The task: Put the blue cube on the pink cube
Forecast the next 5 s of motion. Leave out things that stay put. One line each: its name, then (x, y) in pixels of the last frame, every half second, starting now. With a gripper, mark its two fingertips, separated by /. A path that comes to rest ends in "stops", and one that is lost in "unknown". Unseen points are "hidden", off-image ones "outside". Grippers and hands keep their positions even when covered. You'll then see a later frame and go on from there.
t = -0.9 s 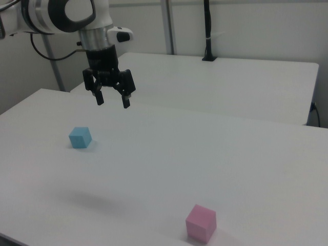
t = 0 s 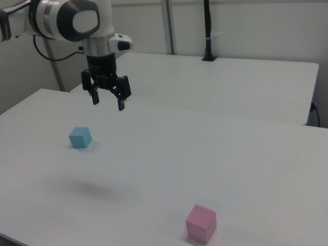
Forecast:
blue cube: (80, 137) (80, 137) (80, 137) (88, 133) (100, 124) (112, 116) (146, 137) (180, 172) (192, 196) (201, 205) (202, 206)
gripper: (121, 109)/(98, 104) (97, 117)/(76, 115) (91, 130)/(72, 129) (87, 135)/(69, 133) (86, 138)/(73, 137) (99, 114)/(89, 112) (160, 137)/(147, 135) (194, 180)/(178, 176) (208, 205)/(190, 200) (212, 208)/(194, 203) (212, 211)/(193, 205)

